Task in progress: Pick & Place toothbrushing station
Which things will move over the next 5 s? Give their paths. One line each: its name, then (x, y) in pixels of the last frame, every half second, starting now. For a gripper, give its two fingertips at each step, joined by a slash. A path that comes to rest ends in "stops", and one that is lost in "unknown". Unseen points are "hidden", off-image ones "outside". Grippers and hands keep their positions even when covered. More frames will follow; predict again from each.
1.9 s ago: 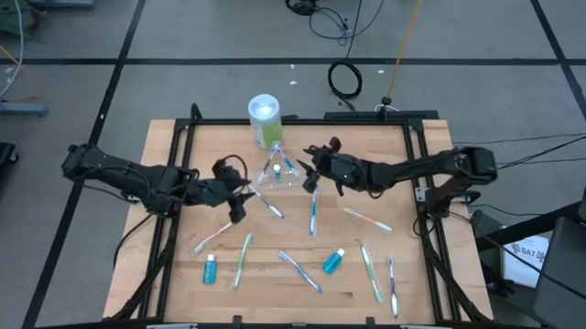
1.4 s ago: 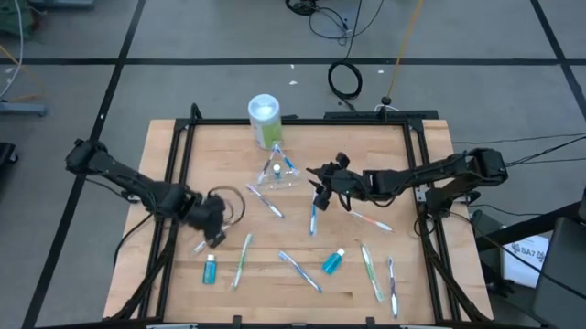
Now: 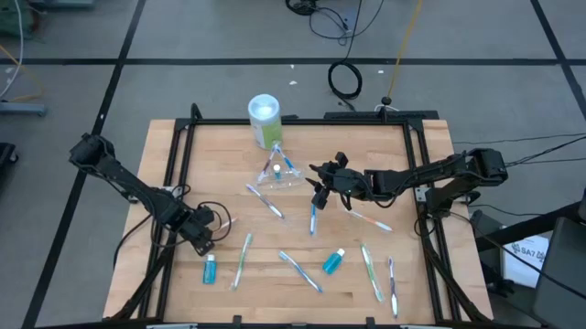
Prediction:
pink toothbrush: (217, 233) (236, 229) (255, 226) (269, 194) (277, 184) (281, 188) (285, 191) (287, 192) stops
robot's left gripper: (198, 235)/(202, 240) (207, 239)/(207, 239) (247, 232)/(247, 232) (270, 194)/(270, 195) (273, 192)/(274, 192) (289, 206)/(289, 207) (290, 208)/(290, 209) (289, 209)/(289, 210) (290, 206)/(290, 206) (290, 204)/(290, 204) (290, 197)/(290, 200)
robot's right gripper: (306, 178)/(311, 169) (306, 178)/(311, 169) (299, 213)/(296, 202) (299, 225)/(295, 219) (291, 200)/(289, 196) (290, 196)/(287, 192) (289, 197)/(287, 194) (287, 196)/(287, 193) (287, 193)/(287, 192) stops

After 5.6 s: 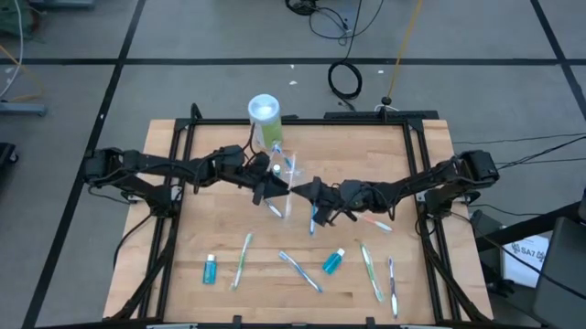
pink toothbrush: (290, 186) (304, 175) (301, 185) (297, 183) (293, 181) (287, 174) (270, 160) (263, 153) (266, 156) (271, 162) (271, 165)
robot's left gripper: (289, 187)/(289, 192) (289, 188)/(287, 196) (290, 178)/(290, 189) (294, 175)/(294, 186) (294, 176)/(294, 185) (293, 176)/(293, 178) (277, 162)/(278, 163) (260, 156)/(260, 156) (266, 152)/(267, 153) (272, 158)/(272, 159) (268, 159)/(271, 162)
robot's right gripper: (292, 187)/(292, 187) (307, 175)/(307, 175) (306, 182)/(306, 182) (297, 179)/(297, 179) (292, 181)/(292, 181) (292, 182)/(292, 180) (304, 178)/(306, 169) (311, 176)/(313, 167) stops

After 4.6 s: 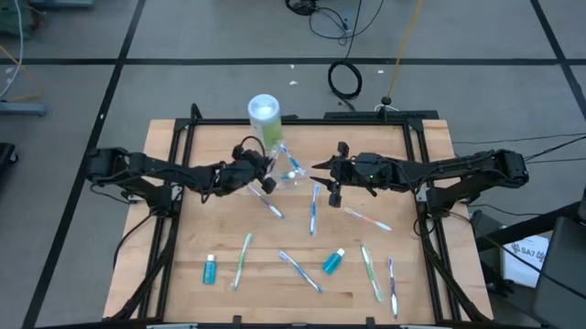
robot's left gripper: (272, 159)/(272, 160) (267, 158)/(270, 161) (266, 158)/(269, 161) (267, 159)/(271, 163) (262, 156)/(270, 166) (272, 176)/(276, 186) (278, 190)/(281, 199) (256, 195)/(263, 199) (255, 194)/(262, 198) (261, 207)/(266, 214) (232, 236)/(237, 243)
robot's right gripper: (311, 176)/(312, 167) (311, 176)/(312, 167) (311, 176)/(312, 167) (310, 176)/(312, 167) (314, 173)/(316, 164) (311, 174)/(314, 166) (308, 180)/(310, 172) (319, 191)/(322, 185) (321, 185)/(325, 180) (320, 202)/(322, 196) (319, 203)/(320, 197)

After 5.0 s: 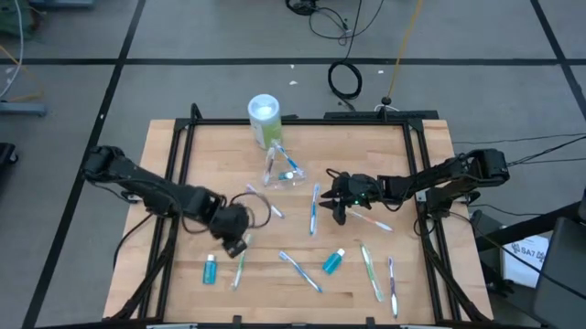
teal mouthwash bottle: (210, 270) (210, 270) (209, 270) (208, 270) hidden hidden hidden hidden (282, 177) hidden hidden
robot's left gripper: (232, 236)/(237, 243) (207, 251)/(216, 255) (203, 255)/(212, 257) (207, 256)/(212, 257) (243, 234)/(246, 237) (274, 163)/(279, 168) (286, 153)/(291, 157) (282, 157)/(286, 160) (284, 160)/(289, 164) (282, 159)/(290, 168) (286, 159)/(294, 168)

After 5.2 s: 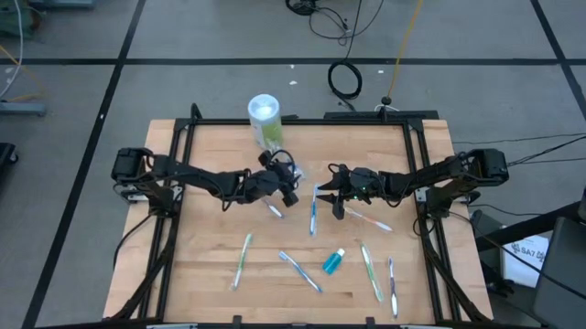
blue and white toothbrush: (313, 209) (313, 209) (313, 209) (310, 209) (308, 209) (308, 203) (299, 174) (299, 156) (297, 165) stops
robot's left gripper: (294, 163)/(300, 174) (289, 170)/(295, 181) (255, 177)/(261, 189) (248, 171)/(255, 182) (248, 171)/(255, 182) (248, 171)/(255, 182) (249, 170)/(255, 182) (249, 169)/(256, 181) (249, 169)/(256, 181) (251, 172)/(258, 183) (258, 198)/(264, 209)
robot's right gripper: (316, 196)/(318, 189) (316, 198)/(318, 191) (317, 196)/(320, 189) (313, 202)/(316, 197) (307, 202)/(309, 200) (301, 208)/(301, 207) (303, 156)/(303, 156) (298, 148)/(298, 148) (297, 166)/(297, 166) (296, 167)/(298, 163) (301, 163)/(305, 154)

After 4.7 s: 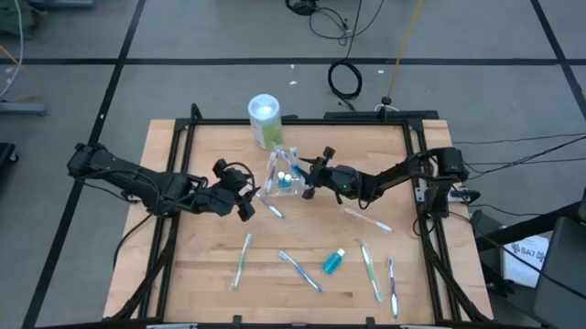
green and white toothbrush: (242, 261) (242, 261) (242, 261) (242, 260) hidden (263, 179) (273, 169) (277, 174) stops
robot's left gripper: (253, 175)/(260, 186) (256, 225)/(262, 235) (237, 241)/(247, 247) (237, 237)/(243, 242) (251, 223)/(251, 223) (264, 164)/(265, 166) (271, 150)/(273, 151) (263, 155)/(265, 156) (265, 165)/(267, 166) (266, 165)/(268, 166) (265, 166)/(271, 171)
robot's right gripper: (296, 166)/(299, 159) (307, 159)/(312, 149) (311, 159)/(316, 149) (312, 160)/(316, 150) (312, 160)/(317, 151) (312, 160)/(317, 151) (312, 161)/(317, 151) (312, 161)/(317, 152) (312, 161)/(317, 152) (312, 161)/(317, 152) (312, 171)/(315, 162)

